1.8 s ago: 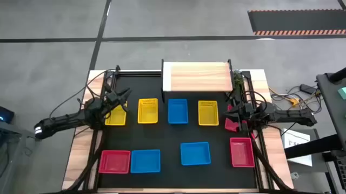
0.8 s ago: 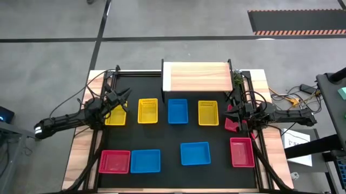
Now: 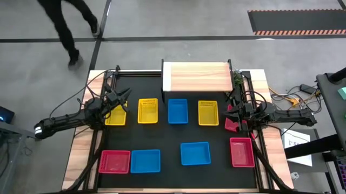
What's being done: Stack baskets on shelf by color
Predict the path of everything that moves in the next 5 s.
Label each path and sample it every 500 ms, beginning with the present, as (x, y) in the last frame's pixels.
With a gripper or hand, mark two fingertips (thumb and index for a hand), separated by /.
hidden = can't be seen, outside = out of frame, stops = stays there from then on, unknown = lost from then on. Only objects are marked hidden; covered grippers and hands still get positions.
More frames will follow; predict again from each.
left gripper: (131, 91)/(129, 88) (131, 91)/(129, 88) (131, 91)/(129, 88) (131, 91)/(129, 88) (132, 92)/(130, 90) (132, 92)/(130, 90) (128, 89)/(126, 87) (127, 90)/(125, 88) (118, 90)/(116, 88) stops
right gripper: (222, 114)/(222, 113) (222, 114)/(222, 113) (222, 114)/(222, 113) (223, 107)/(224, 106) (214, 108)/(214, 106) (197, 114)/(197, 113) (185, 120)/(185, 116) (181, 122)/(182, 110) (181, 125)/(181, 112) (174, 125)/(175, 115) (175, 124)/(175, 116)
human hand: outside (12, 15)/(21, 32) (8, 78)/(1, 82) outside outside outside outside outside outside outside outside

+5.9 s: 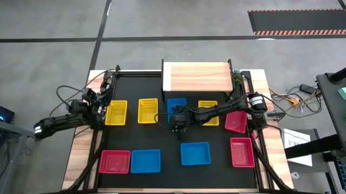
blue plastic basket: (177, 110) (179, 115) (181, 120) (184, 120) (185, 99) (180, 104) (173, 115) stops
yellow plastic basket: (208, 113) (208, 113) (208, 113) (208, 113) (208, 113) (211, 113) (215, 113) stops
right gripper: (175, 122)/(175, 119) (180, 123)/(180, 120) (184, 123)/(184, 120) (188, 120)/(188, 117) (187, 103)/(187, 99) (184, 108)/(184, 102) (182, 120)/(180, 110) (183, 128)/(180, 116) (184, 121)/(180, 111) (183, 119)/(181, 112) (183, 119)/(182, 114)

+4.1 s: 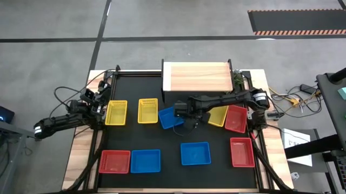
blue plastic basket: (172, 117) (172, 117) (172, 117) (173, 112) (175, 98) (185, 82) (200, 73) (197, 74) stops
right gripper: (183, 120)/(180, 110) (183, 119)/(181, 112) (183, 119)/(182, 114) (182, 116)/(181, 113) (180, 109)/(179, 107) (186, 96)/(185, 93) (199, 82)/(198, 80) (196, 85)/(196, 81) (202, 77)/(201, 74) (207, 69)/(207, 67) (207, 67)/(207, 65)

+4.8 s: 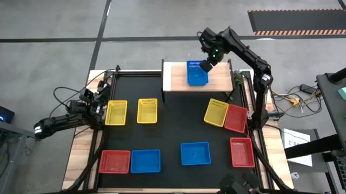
blue plastic basket: (197, 73) (192, 74) (185, 74) (179, 73) stops
yellow plastic basket: (216, 113) (216, 113) (216, 113) (216, 113) (216, 113) (216, 113) (216, 113) (216, 113) (216, 113) (211, 114) (206, 113)
left gripper: (110, 87)/(108, 85) (110, 87)/(108, 85) (110, 87)/(108, 85) (110, 87)/(108, 85) (111, 88)/(109, 86) (115, 90)/(113, 89) (125, 91)/(124, 89) stops
right gripper: (210, 65)/(210, 63) (203, 70)/(203, 68) (196, 74)/(195, 72) (192, 75)/(191, 73) (197, 91)/(197, 88) (194, 125)/(195, 121) (202, 128)/(205, 118) (209, 126)/(212, 118) (211, 125)/(212, 121) (209, 126)/(210, 123) (208, 125)/(209, 122)

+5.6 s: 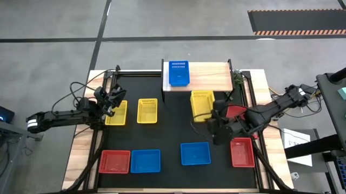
yellow plastic basket: (203, 106) (206, 83) (203, 76) (202, 72) (202, 71) (201, 72) stops
right gripper: (208, 121)/(209, 118) (206, 97)/(206, 94) (203, 89)/(203, 86) (201, 84)/(201, 82) (201, 84)/(201, 81) (201, 85)/(201, 80) (202, 86)/(202, 79) (208, 80)/(208, 75) (212, 73)/(212, 70) (209, 74)/(209, 71) (212, 76)/(212, 73)

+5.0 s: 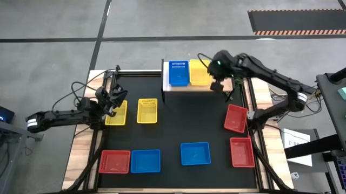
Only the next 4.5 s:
yellow plastic basket: (148, 111) (148, 111) (148, 111) (148, 111) (148, 111) (148, 111) (148, 111) (150, 112) (156, 114) (158, 115)
left gripper: (128, 92)/(126, 90) (138, 99)/(138, 97) (141, 106)/(141, 102) (142, 113)/(142, 105) (144, 119)/(143, 109) (145, 121)/(144, 109) (147, 122)/(146, 114) (150, 123)/(149, 119) (155, 125)/(154, 119) (158, 124)/(157, 114)
right gripper: (212, 76)/(212, 73) (210, 108)/(211, 103) (207, 116)/(209, 110) (205, 117)/(207, 110) (203, 119)/(205, 111) (203, 119)/(205, 111) (203, 119)/(205, 111) (200, 121)/(201, 111) (193, 126)/(194, 115) (181, 131)/(181, 119)

